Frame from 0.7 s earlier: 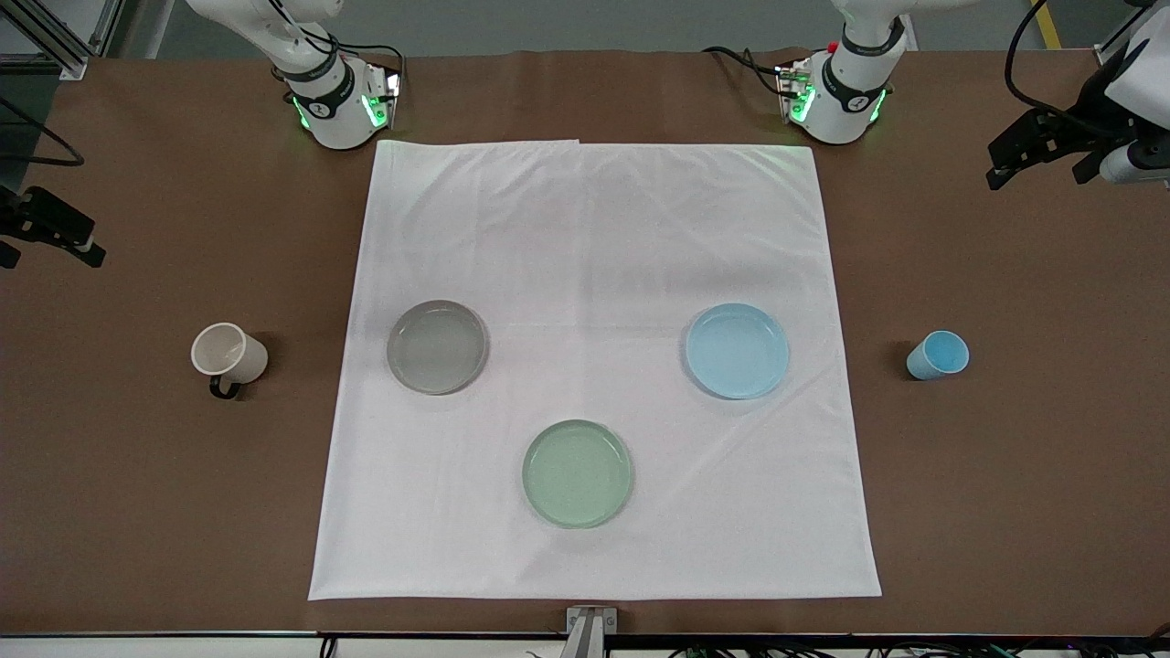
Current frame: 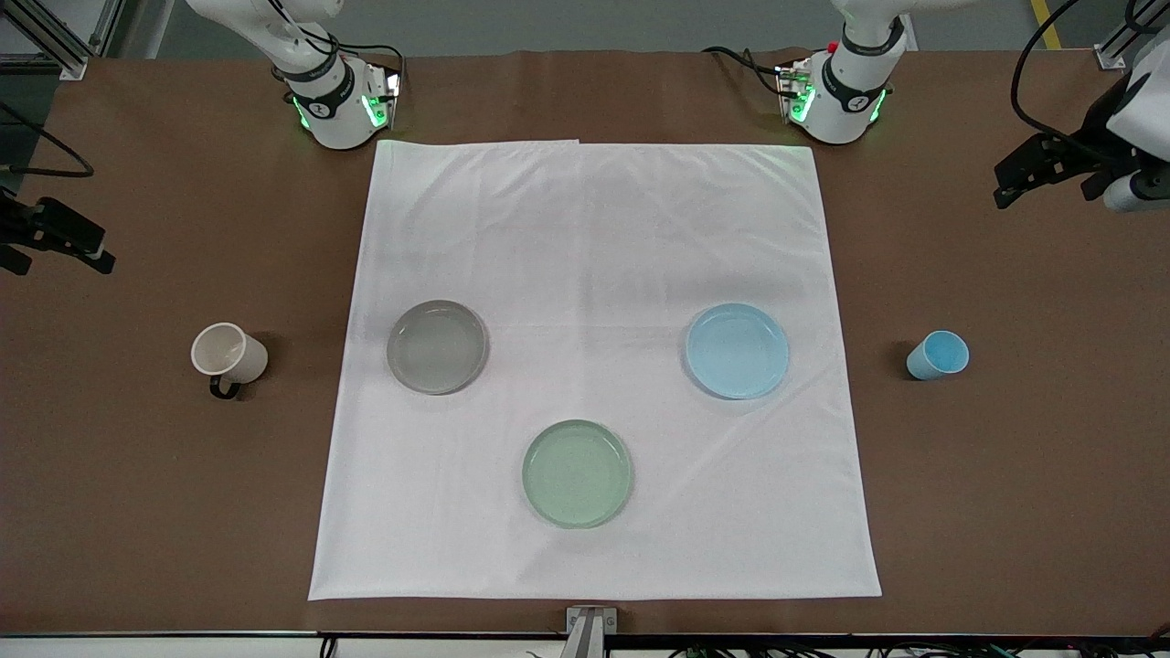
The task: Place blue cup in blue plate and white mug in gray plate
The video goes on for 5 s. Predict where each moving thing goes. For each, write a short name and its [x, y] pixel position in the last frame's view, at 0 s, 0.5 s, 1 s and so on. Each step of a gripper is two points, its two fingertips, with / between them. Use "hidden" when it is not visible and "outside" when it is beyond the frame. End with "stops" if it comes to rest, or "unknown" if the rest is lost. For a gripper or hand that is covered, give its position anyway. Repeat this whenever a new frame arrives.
blue cup: [938, 355] [938, 355] [938, 355] [938, 355] [937, 356] [924, 356] [823, 342] [730, 337] stops
white mug with black handle: [229, 356] [229, 356] [229, 356] [229, 356] [229, 356] [229, 356] [228, 356] [227, 347] [349, 314] [415, 330] [426, 338]
robot's left gripper: [1000, 203]/[1080, 195] [983, 303]/[1046, 291] [953, 340]/[1000, 329] [947, 358]/[981, 347] [952, 354]/[959, 352] [950, 354]/[951, 354] [836, 337]/[837, 336] [738, 329]/[739, 328] [739, 334]/[740, 333] [732, 352]/[755, 336] [770, 365]/[821, 336]
robot's right gripper: [32, 268]/[108, 266] [83, 306]/[152, 304] [151, 391]/[206, 390] [179, 403]/[229, 399] [202, 395]/[243, 392] [213, 393]/[240, 392] [220, 394]/[234, 393] [224, 388]/[234, 387] [343, 352]/[354, 352] [410, 377]/[420, 377] [422, 377]/[432, 378]

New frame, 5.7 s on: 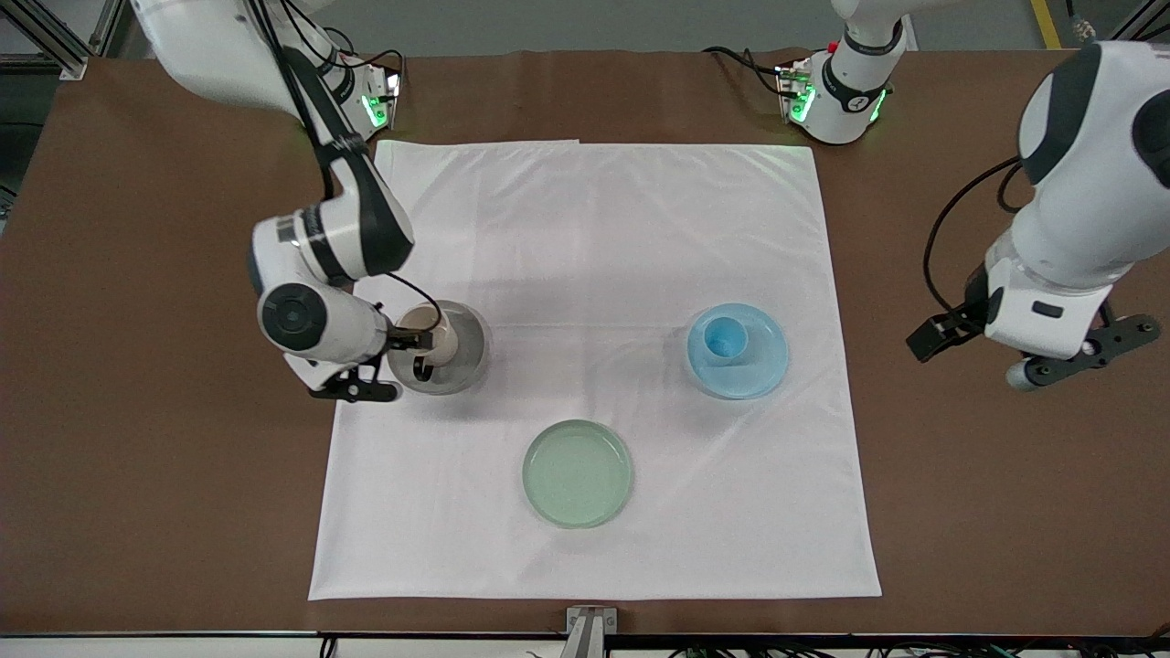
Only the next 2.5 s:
robot's left gripper: [920, 356]/[984, 327] [1013, 305]/[1089, 285] [1016, 245]/[1098, 234] [987, 197]/[1066, 191] [974, 185]/[1053, 179] [983, 187]/[1062, 180]
robot's right gripper: [371, 340]/[420, 343] [187, 257]/[248, 260] [95, 272]/[160, 269] [12, 266]/[92, 263] [3, 267]/[85, 265] [3, 268]/[85, 265]

